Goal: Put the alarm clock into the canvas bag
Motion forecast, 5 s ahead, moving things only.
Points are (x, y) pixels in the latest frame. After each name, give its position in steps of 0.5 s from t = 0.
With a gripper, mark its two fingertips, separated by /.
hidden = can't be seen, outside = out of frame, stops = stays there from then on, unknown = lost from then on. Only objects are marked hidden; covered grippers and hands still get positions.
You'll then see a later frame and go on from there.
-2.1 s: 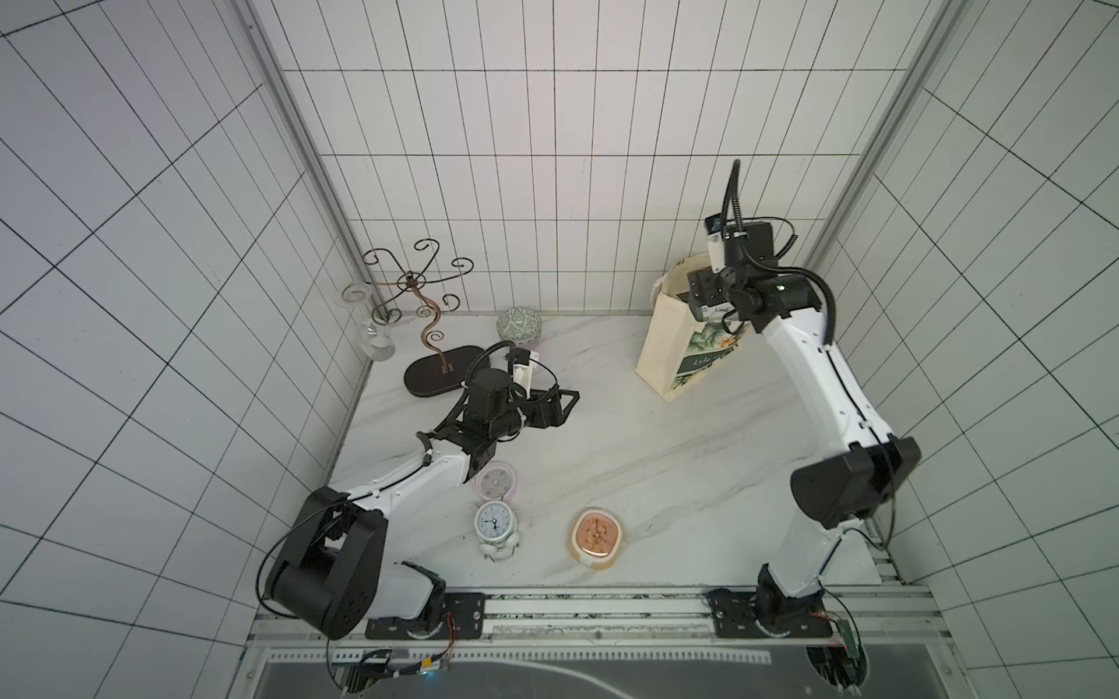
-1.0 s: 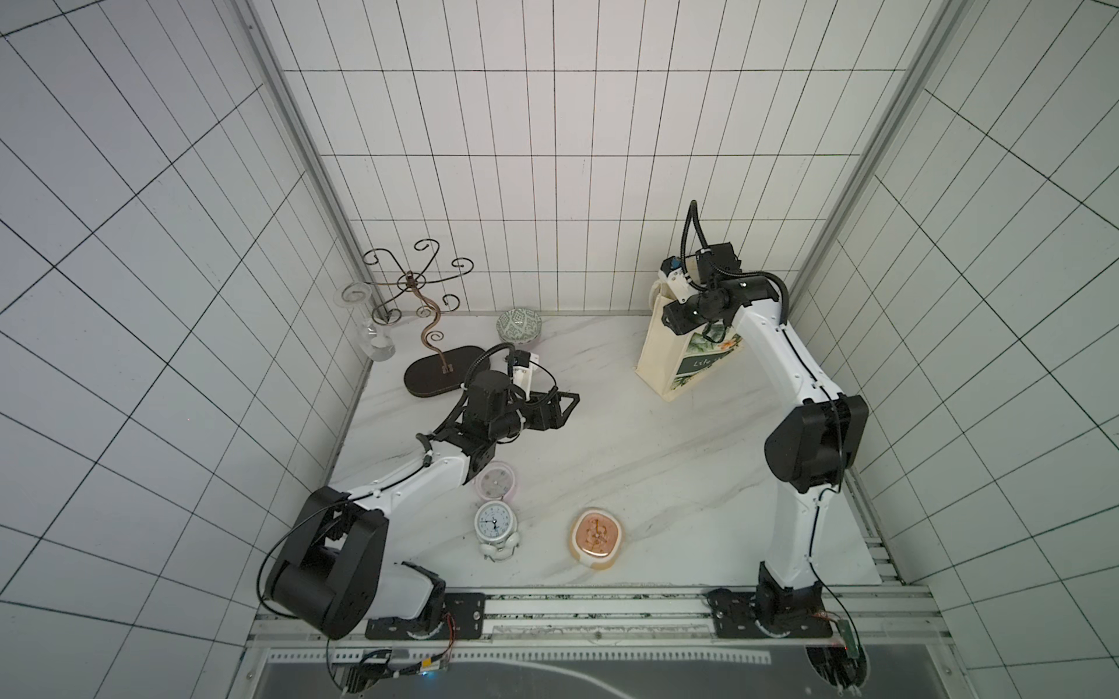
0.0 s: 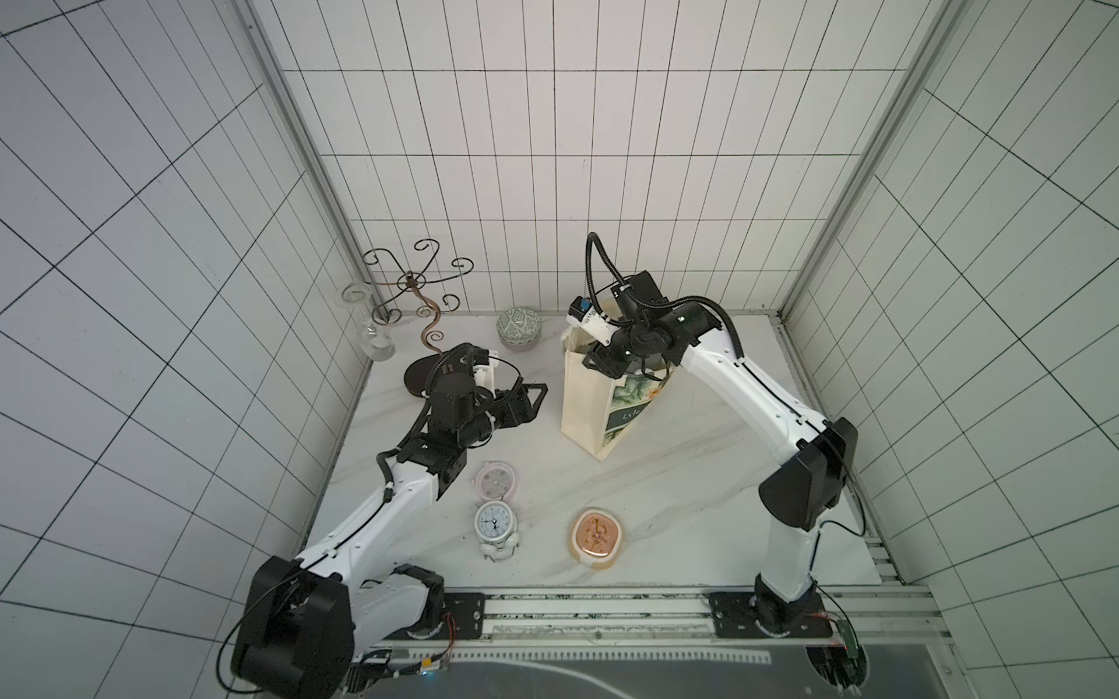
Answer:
round orange alarm clock: (596, 536) (596, 536) (596, 536) (596, 536) (595, 536) (593, 536) (590, 536) (584, 527) (580, 519) (580, 514) (580, 447)
robot's left gripper: (518, 393)/(545, 387) (507, 409)/(539, 402) (527, 459)/(557, 455) (543, 502)/(572, 501) (549, 528)/(575, 523) (559, 525)/(581, 520) (562, 532)/(583, 527) (564, 529)/(584, 523) (569, 524)/(588, 516) (574, 519)/(587, 513) (558, 479)/(567, 475)
robot's right gripper: (587, 362)/(598, 348) (631, 396)/(665, 360) (622, 475)/(645, 460) (624, 514)/(642, 527) (624, 529)/(636, 548) (614, 534)/(625, 552) (604, 523)/(611, 541) (600, 515)/(606, 533) (594, 501)/(598, 518) (596, 495)/(600, 512) (614, 463)/(617, 476)

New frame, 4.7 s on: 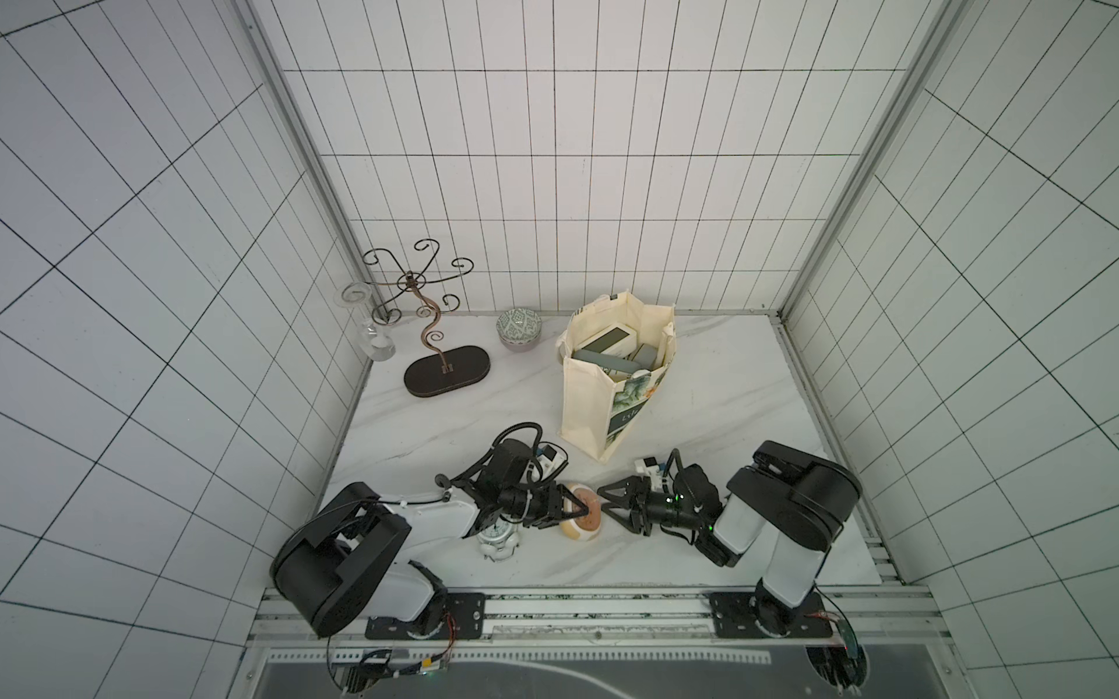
round orange alarm clock: (581, 512) (580, 391) (585, 299) (618, 325) (636, 342) stops
robot's left gripper: (576, 515)/(586, 511) (523, 404)/(533, 402) (599, 298)/(612, 298) (635, 333)/(646, 330) (625, 336)/(647, 325) (543, 299)/(573, 294) (477, 444)/(510, 429) (460, 458)/(493, 439) stops
robot's right gripper: (599, 489)/(602, 506) (644, 439)/(652, 448) (688, 390)/(703, 395) (705, 377)/(720, 383) (702, 378)/(721, 383) (671, 372)/(697, 362) (574, 462)/(589, 423) (533, 544)/(528, 495) (499, 550)/(492, 500) (493, 549)/(488, 501) (492, 545)/(487, 502)

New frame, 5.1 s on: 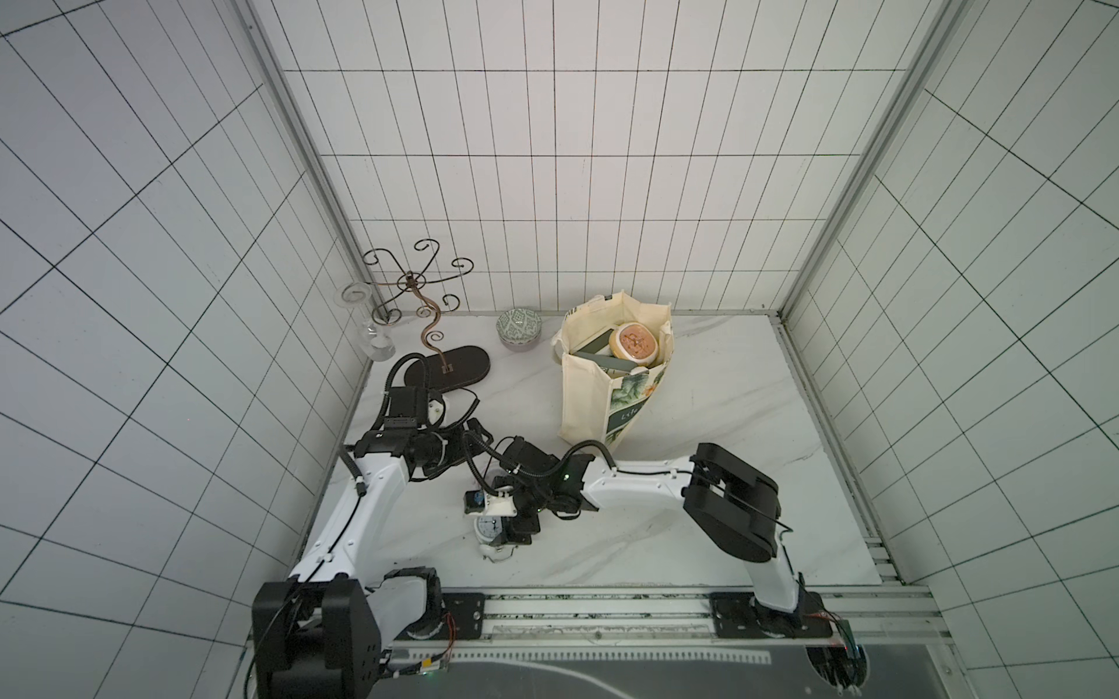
white twin-bell alarm clock: (493, 529) (498, 516) (571, 362) (608, 322) (612, 332) (612, 334) (608, 336) stops
round pink alarm clock: (495, 482) (495, 482) (495, 482) (495, 482) (495, 482) (495, 482) (495, 482) (498, 437) (586, 276) (604, 308) (622, 340)
robot's left gripper: (457, 458)/(491, 439) (457, 455)/(491, 437) (465, 405)/(503, 393) (475, 448)/(518, 445) (471, 478)/(515, 476) (474, 484)/(517, 483) (481, 488)/(517, 489) (485, 439)/(522, 439) (565, 278)/(605, 279) (605, 319)/(639, 323) (600, 331)/(639, 339)
robot's right gripper: (492, 545)/(488, 504) (493, 532)/(489, 493) (567, 352)/(586, 320) (600, 321)/(625, 308) (603, 333)/(627, 317) (606, 338)/(627, 320) (603, 347)/(629, 322) (618, 321)/(653, 297) (696, 294)/(734, 290) (709, 295)/(745, 295) (702, 299)/(738, 299)

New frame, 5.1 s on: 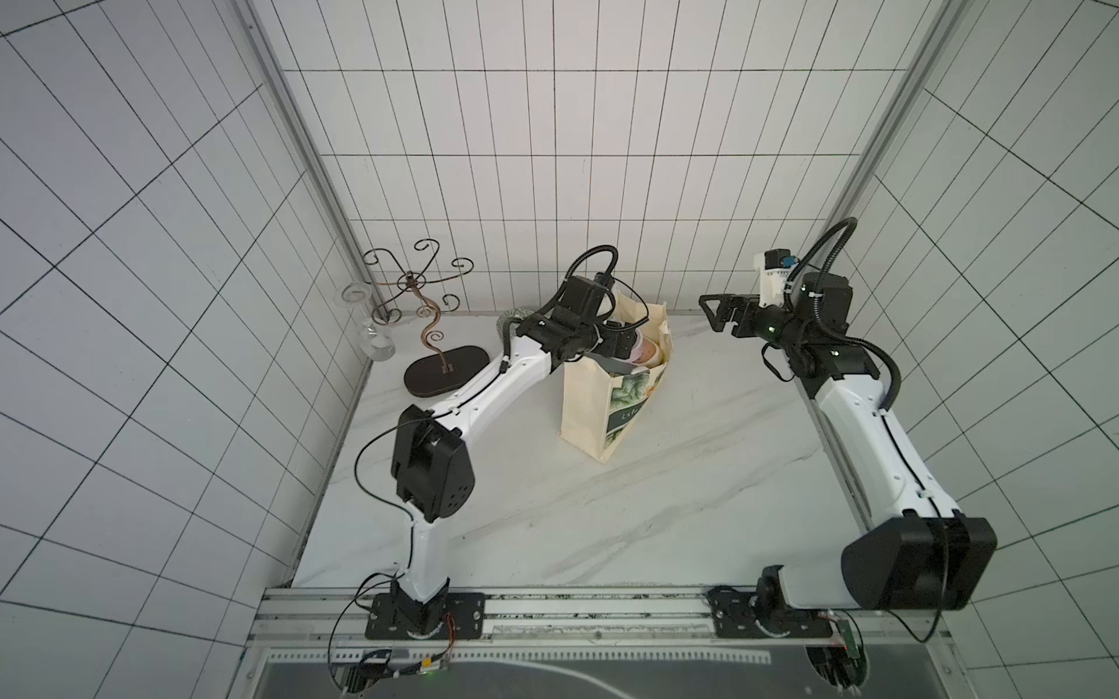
robot's left gripper: (596, 328)/(635, 337) (478, 321)/(525, 319) (407, 424)/(450, 406) (430, 399)/(472, 389) (433, 401)/(476, 393) (426, 406)/(468, 399) (426, 396)/(468, 390) stops
robot's right gripper: (703, 298)/(740, 298) (724, 313)/(763, 318) (729, 378)/(769, 384) (739, 379)/(783, 384) (739, 386)/(782, 391) (722, 400)/(764, 401) stops

